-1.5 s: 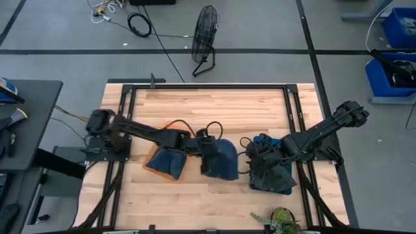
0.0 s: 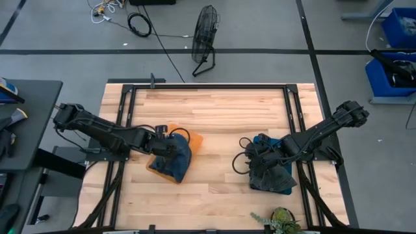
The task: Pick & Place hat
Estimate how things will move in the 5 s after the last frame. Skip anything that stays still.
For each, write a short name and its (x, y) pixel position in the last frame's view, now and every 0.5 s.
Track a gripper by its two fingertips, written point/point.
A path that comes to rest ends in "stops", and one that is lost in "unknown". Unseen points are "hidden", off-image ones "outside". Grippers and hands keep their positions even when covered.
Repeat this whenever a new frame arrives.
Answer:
robot's left gripper: (172, 147)/(172, 148) (175, 144)/(176, 149) (162, 124)/(164, 130) (147, 117)/(149, 123) (137, 109)/(138, 114) (144, 116)/(145, 122) (155, 119)/(157, 124) (158, 122)/(160, 127) stops
robot's right gripper: (246, 163)/(249, 152) (244, 163)/(247, 152) (256, 151)/(257, 140) (265, 140)/(265, 129) (277, 135)/(275, 123) (275, 136)/(273, 124) (267, 141)/(266, 131) (261, 140)/(260, 134) stops

